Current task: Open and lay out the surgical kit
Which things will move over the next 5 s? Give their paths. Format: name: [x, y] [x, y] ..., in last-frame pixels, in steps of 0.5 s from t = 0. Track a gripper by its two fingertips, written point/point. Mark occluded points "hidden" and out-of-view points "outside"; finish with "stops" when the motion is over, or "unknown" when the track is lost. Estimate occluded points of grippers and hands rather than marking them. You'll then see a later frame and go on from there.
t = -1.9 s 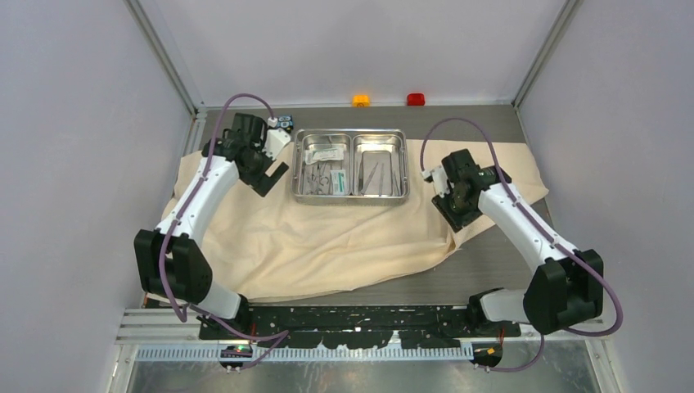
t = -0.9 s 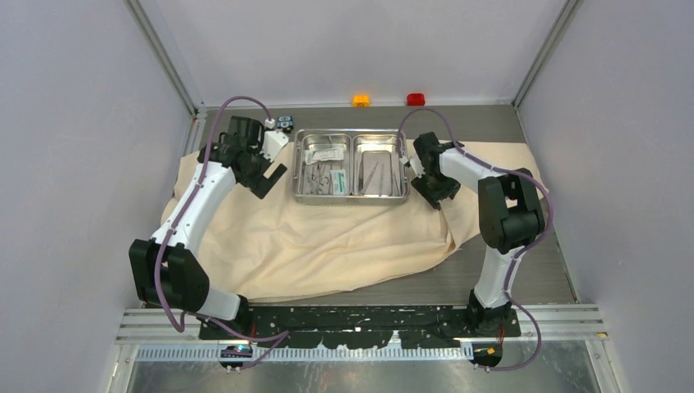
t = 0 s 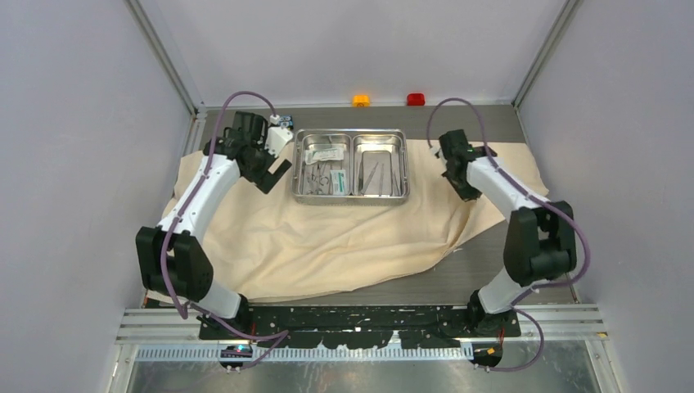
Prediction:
beige cloth wrap: [336, 216] [343, 220] [357, 229] stops
robot's left gripper: [245, 166]/[270, 187] [268, 147]/[290, 170] [288, 132]/[307, 157] [268, 144]/[290, 165] [198, 186]/[229, 196] [223, 160]/[249, 165] [234, 166]/[260, 171] [250, 167]/[275, 170] [269, 173]/[290, 175] [283, 176]/[290, 177] [290, 178]/[290, 178]
robot's right gripper: [477, 197]/[477, 197] [526, 234]/[527, 233] [523, 282]/[535, 278] [501, 225]/[527, 217] [459, 179]/[481, 169] [454, 150]/[475, 145] [434, 158]/[454, 157] [418, 163]/[436, 163] [418, 162]/[433, 162] [421, 162]/[426, 163] [423, 162]/[423, 162]

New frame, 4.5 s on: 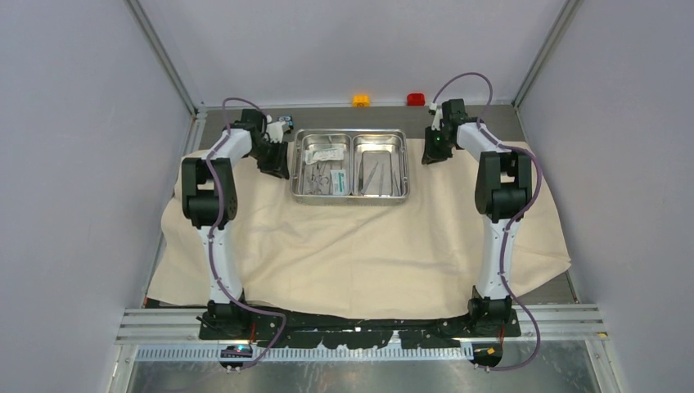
beige cloth wrap: [359, 231] [359, 230] [359, 229] [359, 224] [359, 216] stops
steel two-compartment instrument tray: [350, 166] [350, 166] [350, 166] [351, 160] [351, 154] stops
robot's left gripper: [284, 177]/[290, 177] [290, 178]/[290, 178] [289, 175]/[289, 175] [290, 168]/[290, 168] [291, 162]/[291, 162] [291, 162]/[291, 161] [291, 161]/[291, 161] [291, 161]/[291, 161] [291, 161]/[291, 161] [290, 160]/[292, 160] [266, 164]/[281, 161]
robot's right gripper: [422, 162]/[425, 163] [423, 162]/[423, 162] [424, 160]/[424, 160] [425, 155]/[425, 155] [424, 149]/[424, 149] [425, 148]/[425, 148] [425, 148]/[425, 148] [425, 148]/[425, 148] [425, 148]/[425, 148] [424, 147]/[426, 146] [435, 150]/[448, 150]

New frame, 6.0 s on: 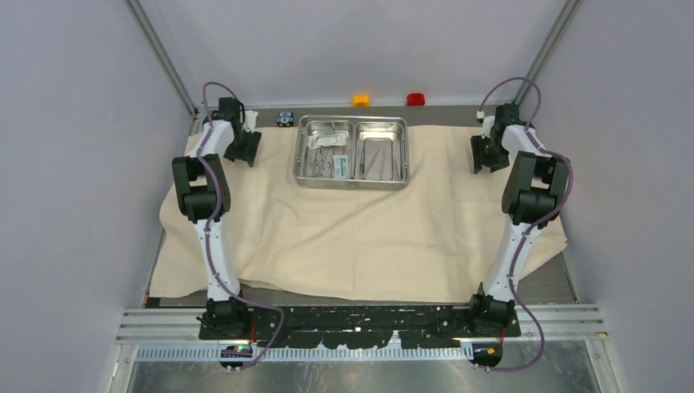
robot's left gripper: [235, 162]/[251, 165] [219, 163]/[239, 168] [216, 177]/[238, 192] [205, 242]/[217, 265] [196, 261]/[205, 283] [201, 267]/[209, 289] [206, 265]/[214, 288] [210, 265]/[213, 275] [211, 231]/[211, 232] [211, 216]/[214, 224] [193, 219]/[201, 235]
robot's right gripper: [476, 172]/[491, 171] [477, 166]/[492, 165] [460, 173]/[475, 171] [449, 175]/[462, 172] [446, 179]/[459, 176] [445, 183]/[458, 181] stops

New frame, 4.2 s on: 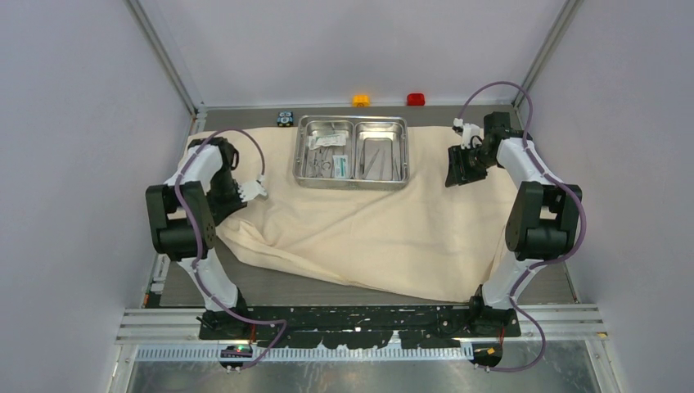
robot's left gripper: [216, 224]/[217, 226] [204, 215]/[209, 228] [181, 214]/[195, 235] [175, 249]/[191, 266] [185, 246]/[195, 257] [178, 255]/[179, 255] [154, 267]/[154, 268] [150, 284]/[153, 289] [137, 263]/[144, 279] [161, 256]/[169, 274] [160, 284]/[160, 285]

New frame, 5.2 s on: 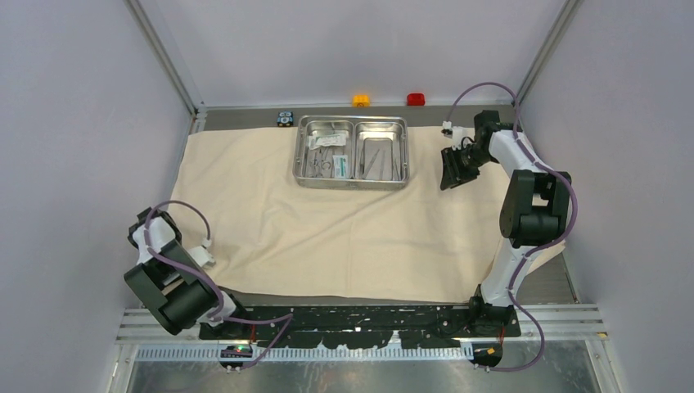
robot's left gripper: [153, 295]/[153, 297] [132, 263]/[143, 283] [208, 208]/[227, 227] [219, 195]/[242, 207] [218, 196]/[240, 210] [216, 195]/[236, 211] [209, 198]/[229, 217] [205, 198]/[225, 218] [206, 176]/[226, 197] [206, 174]/[228, 194] [222, 200]/[241, 219]
robot's right gripper: [441, 188]/[449, 186] [439, 198]/[446, 195] [445, 223]/[453, 217] [474, 237]/[482, 232] [507, 262]/[515, 258] [527, 274]/[533, 270] [541, 279]/[545, 275] [536, 281]/[543, 276] [556, 302]/[570, 297] [558, 304]/[576, 298] [510, 253]/[524, 247]

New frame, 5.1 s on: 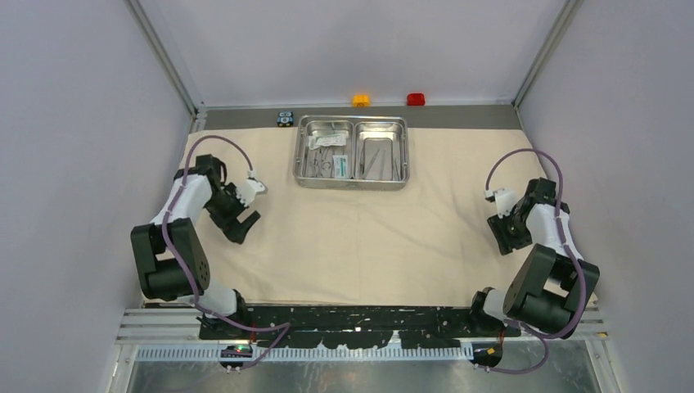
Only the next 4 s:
robot's left gripper: [227, 221]/[243, 241] [214, 247]/[227, 269] [203, 254]/[216, 279] [189, 217]/[205, 243] [222, 168]/[245, 179] [222, 160]/[244, 171] [209, 156]/[230, 168] [191, 157]/[213, 167] [201, 174]/[226, 180]
robot's right gripper: [502, 252]/[516, 246] [497, 261]/[509, 256] [518, 273]/[528, 265] [513, 249]/[525, 243] [480, 171]/[492, 169] [483, 169]/[493, 167] [500, 167]/[509, 165] [522, 173]/[531, 171] [500, 183]/[512, 181]

